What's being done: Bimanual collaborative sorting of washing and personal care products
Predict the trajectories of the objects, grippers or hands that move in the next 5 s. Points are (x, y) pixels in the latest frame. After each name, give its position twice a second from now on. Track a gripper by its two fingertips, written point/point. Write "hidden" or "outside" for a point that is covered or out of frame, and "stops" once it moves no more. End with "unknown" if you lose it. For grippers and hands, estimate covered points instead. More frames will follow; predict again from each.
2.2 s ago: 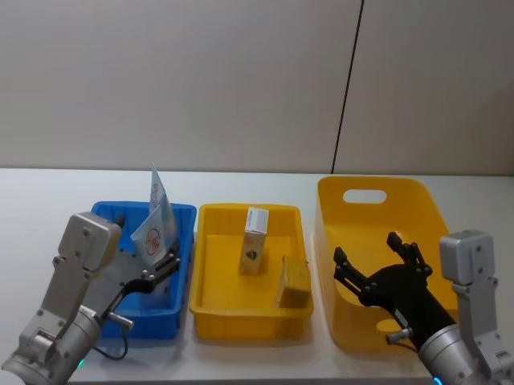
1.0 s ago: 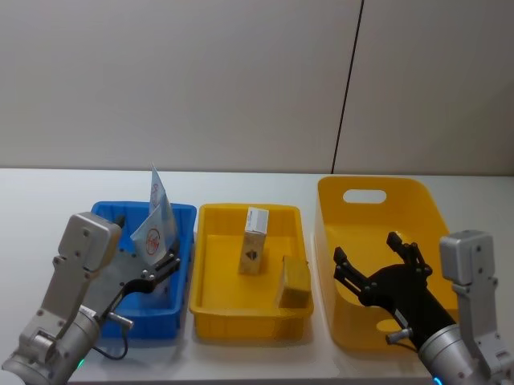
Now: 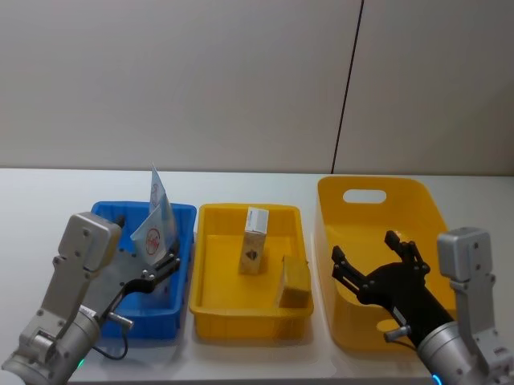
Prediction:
robot's right gripper: (334, 250)/(386, 234) (310, 250)/(358, 231) (287, 257)/(335, 238) (290, 265)/(339, 253) (275, 275)/(325, 264) (261, 281)/(310, 268) (261, 282)/(311, 269) (264, 284)/(314, 272) (265, 284)/(315, 272) (262, 287)/(311, 275) (258, 289)/(307, 277)

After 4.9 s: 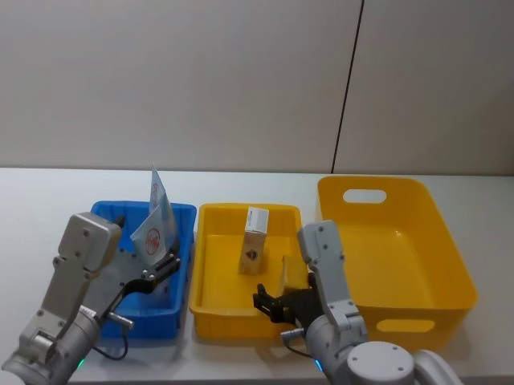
small carton with yellow top: (294, 283) (292, 284) (292, 283) (289, 284) (286, 284) (283, 282) (278, 258) (289, 201) (328, 171) (366, 196) (398, 219)
robot's right gripper: (259, 288)/(308, 276) (257, 290)/(305, 278) (261, 286)/(307, 275) (274, 282)/(298, 277) (278, 281)/(294, 277) (278, 281)/(295, 277) (272, 257)/(289, 253) (279, 186)/(298, 183) (343, 142)/(363, 140) (387, 169)/(406, 166) (399, 209)/(417, 206)

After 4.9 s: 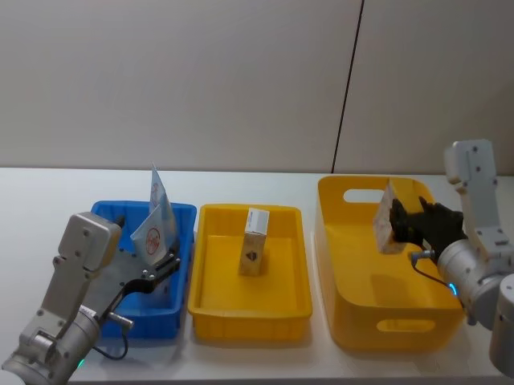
small carton with yellow top: (396, 217) (405, 229) (406, 240) (407, 278) (408, 302) stops
light blue tube with red logo: (152, 259) (152, 259) (152, 259) (152, 259) (152, 259) (152, 259) (152, 259) (152, 259) (148, 258) (142, 257) (139, 257)
robot's left gripper: (124, 218)/(176, 244) (124, 218)/(176, 244) (124, 218)/(176, 244) (124, 219)/(176, 245) (122, 229)/(172, 253) (114, 231)/(162, 253) (113, 226)/(160, 248) (117, 221)/(160, 242) (127, 224)/(151, 236) (135, 229)/(142, 233) (135, 230)/(140, 232)
robot's right gripper: (397, 203)/(415, 201) (407, 214)/(425, 212) (403, 216)/(434, 213) (395, 218)/(446, 213) stops

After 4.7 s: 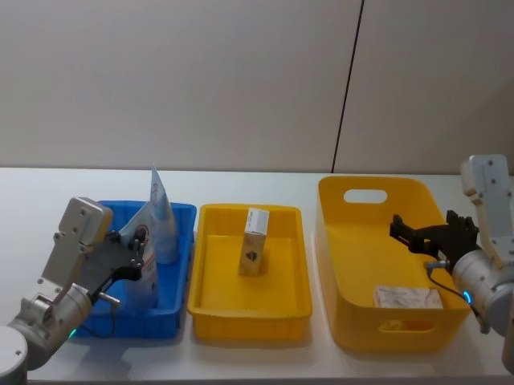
light blue tube with red logo: (140, 257) (139, 257) (139, 257) (139, 257) (140, 257) (142, 256) (144, 244) (144, 219) (150, 195) (165, 177) (179, 165)
robot's left gripper: (135, 229)/(141, 232) (135, 229)/(140, 232) (135, 229)/(140, 232) (135, 230)/(140, 232) (136, 229)/(140, 232) (143, 229)/(148, 232) (148, 216)/(153, 219) (145, 185)/(151, 188) (153, 159)/(159, 163) (167, 144)/(172, 147) (191, 120)/(196, 124)
robot's right gripper: (395, 219)/(446, 213) (395, 219)/(446, 213) (395, 219)/(446, 213) (395, 219)/(446, 213) (395, 219)/(446, 213) (395, 219)/(446, 213) (395, 219)/(446, 213) (395, 219)/(446, 213) (390, 213)/(441, 205) (357, 190)/(408, 175) (317, 177)/(365, 153)

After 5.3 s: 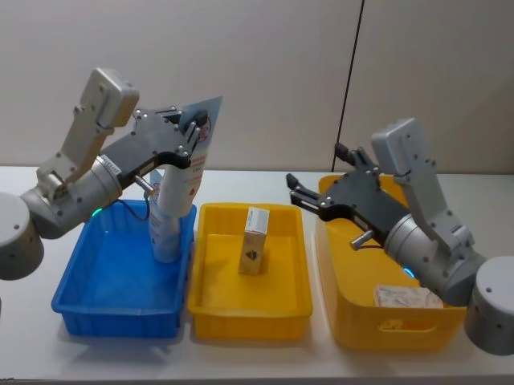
light blue tube with red logo: (186, 158) (190, 148) (188, 150) (186, 152) (185, 154) (185, 156) (185, 158) (184, 160) stops
robot's left gripper: (201, 108)/(205, 112) (205, 98)/(209, 102) (204, 98)/(208, 102) (203, 100)/(208, 105) (201, 102)/(206, 107) (200, 105)/(205, 110) (201, 108)/(206, 113) stops
robot's right gripper: (286, 178)/(332, 147) (249, 196)/(291, 157) (234, 210)/(275, 172) (210, 207)/(253, 176) (184, 204)/(228, 178) (164, 201)/(209, 177) (156, 200)/(201, 175) (149, 197)/(194, 174) (153, 192)/(184, 176) (161, 188)/(177, 179) (163, 187)/(175, 181)

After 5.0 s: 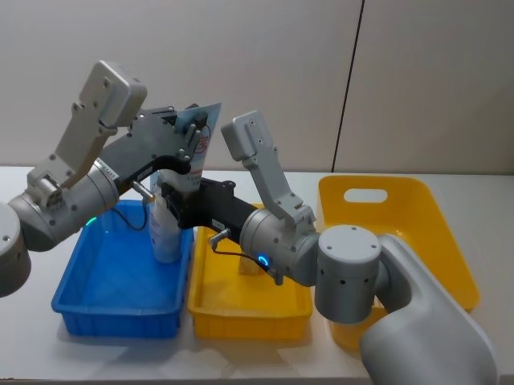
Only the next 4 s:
light blue tube with red logo: (183, 162) (181, 162) (182, 160) (218, 149) (284, 133) (337, 137) (365, 152) (381, 162) (396, 173)
robot's left gripper: (199, 111)/(203, 116) (197, 108)/(207, 118) (189, 99)/(219, 125) (181, 92)/(226, 133) stops
robot's right gripper: (163, 187)/(175, 181) (164, 186)/(175, 181) (166, 185)/(176, 180) (204, 167)/(213, 163) (269, 146)/(278, 143) (329, 153)/(339, 150) (370, 187)/(379, 184) (389, 192)/(398, 189) (392, 190)/(405, 186)

